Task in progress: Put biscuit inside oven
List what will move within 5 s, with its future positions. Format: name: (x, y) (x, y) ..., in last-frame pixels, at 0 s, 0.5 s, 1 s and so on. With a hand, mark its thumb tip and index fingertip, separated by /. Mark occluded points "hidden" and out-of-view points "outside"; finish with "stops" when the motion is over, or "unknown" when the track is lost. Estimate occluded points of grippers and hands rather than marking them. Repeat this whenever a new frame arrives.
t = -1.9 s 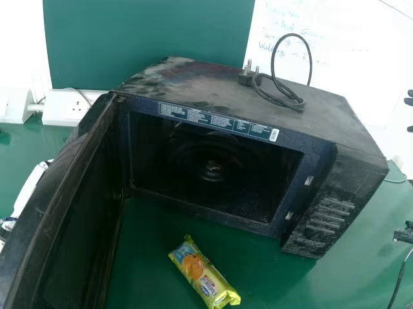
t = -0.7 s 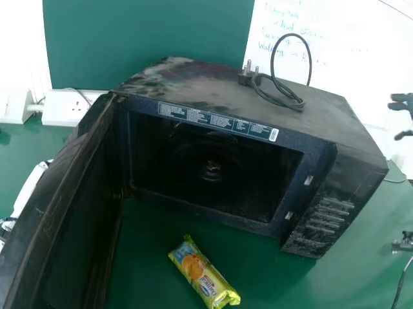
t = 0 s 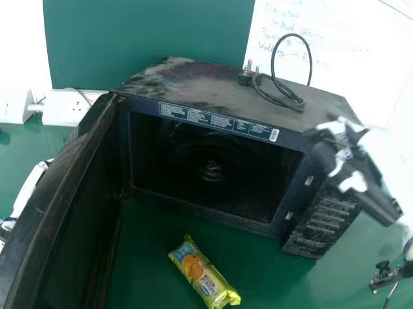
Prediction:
right robot hand: (316, 147)/(303, 134) (252, 216)/(249, 176) (231, 236)/(240, 195) (217, 254)/(235, 214) (211, 268)/(237, 231) (195, 276)/(224, 240) (177, 282)/(207, 248) (178, 282)/(208, 251) (183, 280)/(212, 252) stops

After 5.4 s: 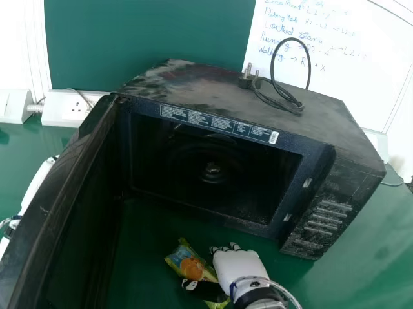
yellow-green biscuit packet: (201, 276) (201, 276) (204, 274) (200, 278) (199, 275) (207, 265) (214, 238) (210, 203) (201, 183) (196, 172) (198, 163)
black microwave door: (67, 228) (69, 229) (72, 230) (76, 230) stops
right robot hand: (180, 281)/(210, 251) (182, 283)/(209, 254) (186, 280)/(206, 256) (182, 283)/(200, 259) (182, 278)/(198, 256) (189, 265)/(207, 247) (196, 239)/(216, 222) (192, 206)/(215, 188) (184, 186)/(208, 169) (182, 175)/(203, 160) (185, 165)/(203, 151)

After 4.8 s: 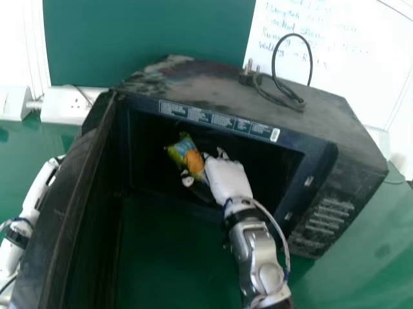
yellow-green biscuit packet: (197, 167) (199, 156) (201, 147) (196, 160) (194, 167) (194, 167) (194, 168) (194, 168) (194, 169) (194, 169) hidden
black microwave door: (78, 230) (78, 230) (79, 230) (80, 230) (81, 230) (81, 230) (83, 231) (86, 231) (115, 232) (177, 218) (213, 187)
left robot hand: (72, 174)/(88, 169) (72, 174)/(88, 169) (72, 174)/(88, 169) (72, 173)/(88, 169) (71, 173)/(88, 168) (71, 172)/(88, 167) (71, 171)/(88, 166) (70, 169)/(87, 166) (77, 170)/(97, 170) (94, 178)/(113, 179) (104, 189)/(117, 185)
right robot hand: (184, 169)/(203, 155) (186, 160)/(205, 145) (188, 151)/(206, 136) (186, 154)/(206, 136) (184, 163)/(205, 140) (182, 178)/(202, 151) (193, 192)/(212, 156) (225, 203)/(239, 155) (287, 181)/(295, 142) (351, 139)/(353, 124) outside

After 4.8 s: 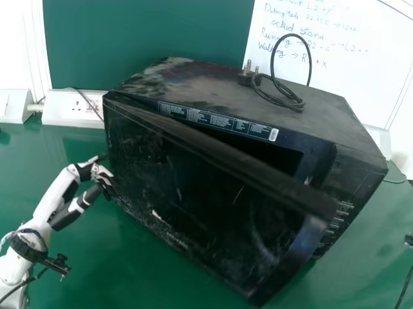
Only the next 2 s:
black microwave door: (210, 196) (215, 179) (216, 173) stops
left robot hand: (101, 186)/(116, 183) (106, 192)/(118, 186) (107, 193)/(118, 188) (103, 193)/(116, 186) (89, 183)/(110, 182)

